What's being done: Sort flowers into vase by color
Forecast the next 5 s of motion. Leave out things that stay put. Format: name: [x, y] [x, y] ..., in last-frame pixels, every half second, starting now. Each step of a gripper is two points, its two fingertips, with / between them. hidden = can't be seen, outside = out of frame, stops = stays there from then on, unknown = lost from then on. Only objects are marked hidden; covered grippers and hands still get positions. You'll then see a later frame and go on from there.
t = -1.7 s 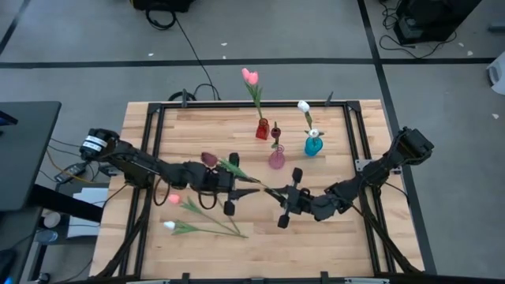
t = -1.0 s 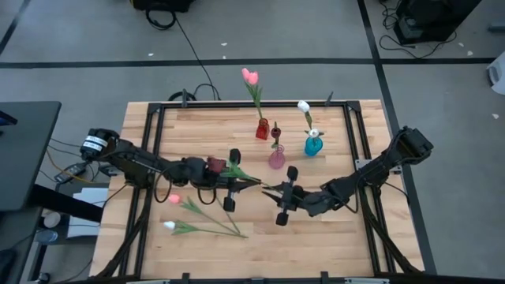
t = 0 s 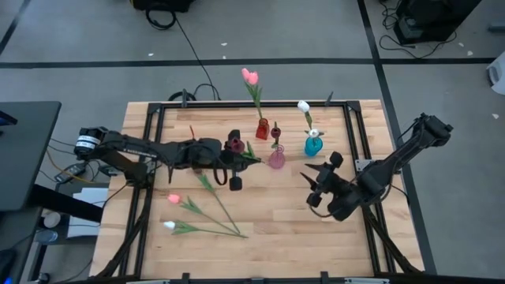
dark red tulip: [246, 154] [254, 149] [261, 144] [266, 141] [270, 139] [271, 136] stops
robot's left gripper: [260, 160]/[260, 160] [262, 154]/[262, 154] [271, 153]/[271, 153] [273, 146]/[273, 146] [276, 142]/[276, 142] [280, 144]/[280, 144] [279, 143]/[279, 143] [274, 143]/[274, 151] [265, 148]/[265, 158] [220, 185]/[218, 193] [217, 190]/[213, 198]
robot's right gripper: [301, 173]/[306, 164] [296, 180]/[298, 171] [296, 169]/[299, 160] [296, 168]/[299, 159] [296, 166]/[298, 157] [296, 165]/[298, 156] [296, 165]/[298, 156] [295, 165]/[298, 156] [295, 166]/[298, 157] [295, 168]/[297, 159] [279, 179]/[281, 169]

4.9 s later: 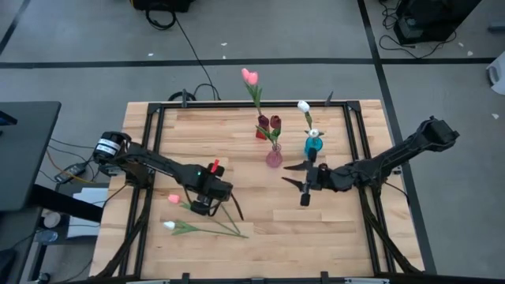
dark red tulip: [213, 193] [213, 193] [213, 193] [213, 193] [215, 192] [223, 178] [226, 163] [228, 153] [230, 144] [223, 153] [226, 161]
robot's left gripper: [216, 187]/[213, 195] [218, 191]/[215, 196] [216, 195]/[215, 197] [218, 193]/[214, 199] [214, 195]/[214, 196] [228, 177]/[228, 177] [232, 165]/[232, 165] [234, 167]/[233, 171] [241, 185]/[241, 189] [245, 163]/[246, 169] [245, 161]/[246, 164]
robot's right gripper: [282, 177]/[284, 168] [269, 183]/[270, 174] [263, 185]/[263, 176] [263, 185]/[263, 176] [263, 186]/[263, 176] [262, 185]/[263, 175] [254, 188]/[256, 174] [255, 176]/[255, 176] [259, 164]/[259, 164] [258, 171]/[258, 171] [256, 177]/[257, 175]

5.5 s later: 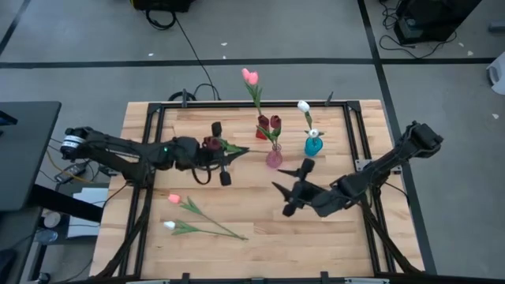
dark red tulip: [268, 133] [268, 133] [268, 133] [269, 133] [269, 133] [269, 134] [268, 135] [268, 136] [269, 136] [269, 136] [255, 134]
dark red tulip: [226, 148] [241, 144] [257, 141] [276, 137] [280, 142] [279, 145] [278, 147] [278, 148] [278, 149] [278, 150] [264, 147]
dark red tulip: [275, 133] [275, 133] [275, 133] [276, 132] [276, 131] [275, 131] [273, 132] [272, 133] [273, 134] [273, 136] [260, 133]
purple glass vase: [274, 157] [274, 157] [274, 157] [274, 157] [274, 157] [274, 157] [274, 157] [274, 157] [275, 157] [275, 158] [262, 155]
robot's left gripper: [249, 148]/[249, 149] [269, 145]/[269, 145] [273, 145]/[273, 145] [279, 144]/[279, 144] [279, 145]/[280, 149] [275, 147]/[275, 157] [246, 163]/[247, 173] [251, 163]/[253, 173] [267, 145]/[273, 160] [278, 144]/[283, 155] [273, 148]/[275, 153]
robot's right gripper: [272, 182]/[277, 170] [296, 167]/[302, 156] [296, 168]/[302, 157] [293, 167]/[298, 155] [292, 168]/[297, 156] [292, 169]/[297, 158] [291, 173]/[295, 161] [282, 172]/[286, 161] [288, 177]/[291, 165] stops

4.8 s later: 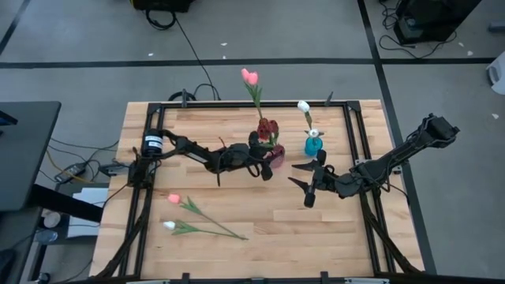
dark red tulip: [269, 136] [233, 132] [212, 102] [206, 97] stops
dark red tulip: [278, 151] [243, 140] [222, 106] [218, 103] [218, 107] stops
dark red tulip: [274, 136] [238, 127] [216, 97] [211, 96] [210, 99] stops
purple glass vase: [275, 158] [242, 151] [222, 124] stops
red glass vase: [263, 129] [263, 129] [263, 129] [263, 129] [263, 129] [263, 129] [263, 129] [263, 129] [263, 130] [262, 139] [262, 153]
pink tulip: [253, 93] [253, 93] [253, 93] [253, 93] [253, 93] [253, 93] [253, 93] [253, 93] [254, 94] [264, 104] [270, 118]
pink tulip: [257, 96] [257, 96] [257, 96] [257, 96] [257, 96] [257, 96] [257, 96] [257, 96] [258, 97] [264, 108] [268, 123]
robot's left gripper: [280, 148]/[281, 153] [246, 136]/[249, 141] [221, 107]/[224, 111] [219, 108]/[225, 113] [209, 112]/[216, 119] [218, 139]/[222, 146] [249, 142]/[254, 148] [259, 128]/[269, 137] [261, 119]/[272, 127] [268, 127]/[272, 131] [255, 156]/[257, 162]

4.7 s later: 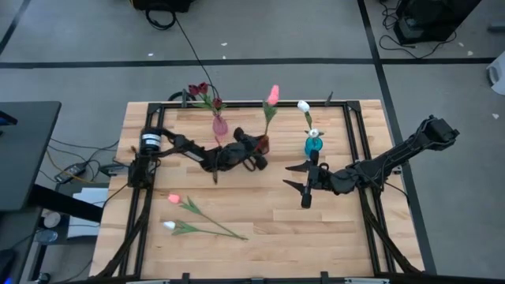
red glass vase: [262, 145] [261, 158] [261, 171] [260, 175] stops
pink tulip: [200, 212] [200, 212] [200, 212] [200, 212] [200, 212] [200, 211] [200, 209] [206, 191] [218, 170] stops
pink tulip: [270, 110] [270, 123] [269, 135] [269, 140] stops
pink tulip: [268, 115] [268, 128] [267, 140] stops
robot's left gripper: [264, 136]/[268, 141] [254, 170]/[256, 176] [265, 169]/[267, 176] [261, 166]/[264, 178] [232, 201]/[229, 213] [209, 215]/[206, 224] [202, 215]/[202, 216] [216, 184]/[216, 184] [223, 169]/[223, 169] [226, 168]/[226, 168] [227, 167]/[227, 168]
robot's right gripper: [283, 180]/[286, 168] [284, 183]/[286, 171] [283, 181]/[285, 169] [283, 181]/[286, 169] [283, 182]/[286, 170] [283, 181]/[286, 169] [283, 183]/[285, 171] [278, 187]/[279, 174] [264, 189]/[266, 177] [264, 181]/[265, 175] [264, 179]/[264, 179]

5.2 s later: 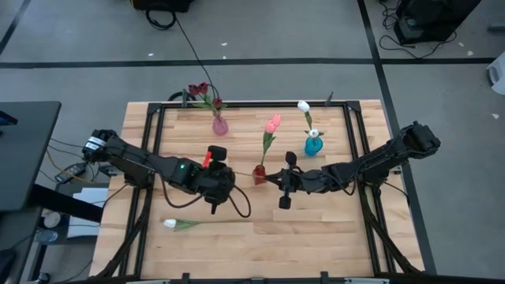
pink tulip: [219, 169] [231, 144] [226, 148] [215, 166] [223, 166] [231, 163] [239, 160] [247, 157] [249, 156] [243, 159] [243, 168]
robot's left gripper: [230, 167]/[230, 171] [244, 192]/[243, 197] [247, 170]/[247, 174] [250, 165]/[249, 177] [251, 167]/[251, 168] [249, 159]/[249, 159] [254, 161]/[254, 161] [259, 166]/[259, 166] [259, 161]/[259, 169] [251, 161]/[251, 169] [247, 167]/[245, 176]
robot's right gripper: [264, 179]/[264, 178] [268, 164]/[268, 164] [273, 175]/[273, 174] [270, 182]/[270, 181] [269, 184]/[271, 175] [279, 181]/[282, 169] stops

